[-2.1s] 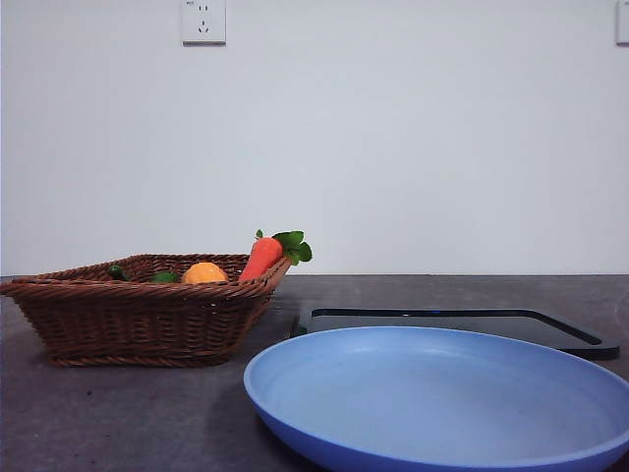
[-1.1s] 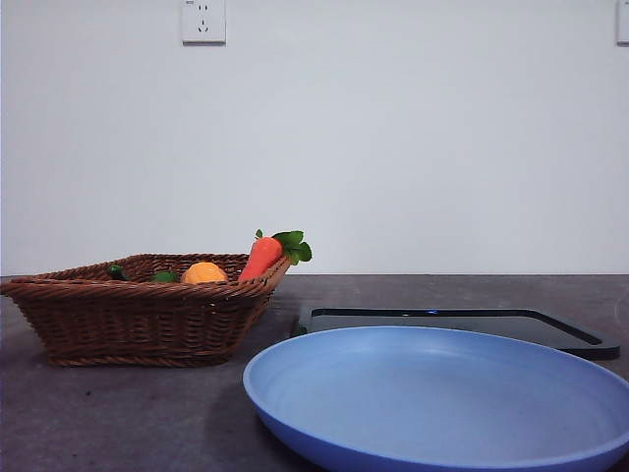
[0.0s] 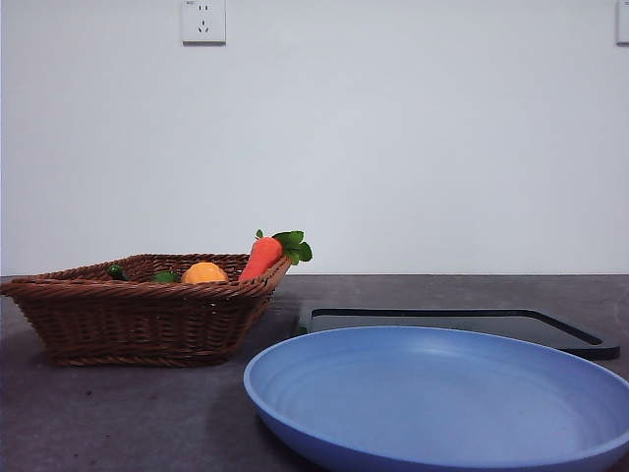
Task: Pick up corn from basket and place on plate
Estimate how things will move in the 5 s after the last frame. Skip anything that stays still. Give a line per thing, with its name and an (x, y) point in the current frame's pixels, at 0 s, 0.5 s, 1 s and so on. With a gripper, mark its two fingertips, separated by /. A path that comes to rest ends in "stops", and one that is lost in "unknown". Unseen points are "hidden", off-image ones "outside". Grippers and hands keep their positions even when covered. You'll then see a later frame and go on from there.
blue plate: (440, 402) (440, 402) (440, 402) (441, 401) (445, 397) (470, 194) (484, 63) (486, 54) (483, 65) (446, 127) (386, 223)
orange-yellow toy corn: (204, 282) (204, 282) (204, 282) (204, 282) (204, 282) (204, 282) (204, 282) (203, 283) (201, 248) (234, 130) (338, 133)
left gripper: outside outside outside outside outside (55, 148)/(125, 106) (146, 233)/(213, 218) (171, 296)/(229, 290) (177, 263)/(221, 255) (207, 144)/(259, 131) (300, 148)/(367, 134)
right gripper: outside outside (555, 211)/(607, 248) (516, 332)/(562, 356) (545, 350)/(560, 359) (575, 158)/(585, 169) (593, 33)/(604, 47) (603, 20)/(613, 34) (596, 31)/(606, 44) (549, 104)/(558, 114) (480, 210)/(487, 217)

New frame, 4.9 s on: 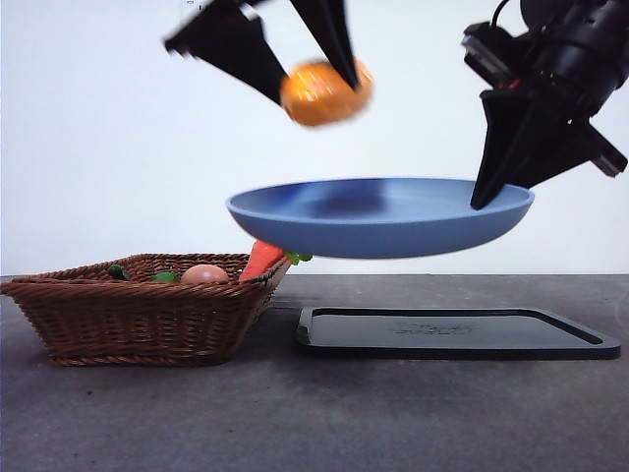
blue plate: (380, 217) (396, 231) (395, 224) (417, 241) (443, 300) (438, 313) stops
orange-yellow toy corn: (326, 92) (356, 209) (345, 204) (372, 220) (406, 284) (403, 294) stops
left gripper: (287, 107)/(357, 88) (321, 224)/(387, 217) (304, 191)/(386, 178) (314, 75)/(383, 32) outside outside outside outside outside (254, 79)/(258, 67) (247, 81)/(252, 70)
right gripper: (476, 207)/(483, 214) (489, 214)/(496, 221) (489, 212)/(495, 218) (505, 233)/(512, 239) (522, 297)/(530, 303) (516, 292)/(531, 302) (520, 205)/(551, 225) outside (620, 17)/(626, 24) (595, 91)/(603, 106) (591, 95)/(600, 110)

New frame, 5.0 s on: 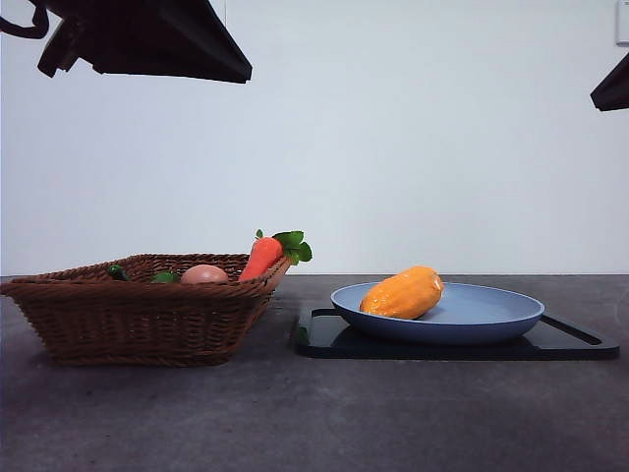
left gripper: (247, 82)/(252, 70) (227, 75)/(232, 63) (143, 45)/(147, 35) outside outside outside outside outside outside outside outside
right gripper: (591, 95)/(599, 110) (591, 95)/(599, 110) (590, 93)/(599, 108) (590, 92)/(599, 107) (590, 92)/(599, 107) (590, 92)/(598, 107) (586, 83)/(595, 98) (587, 74)/(596, 89) outside outside outside

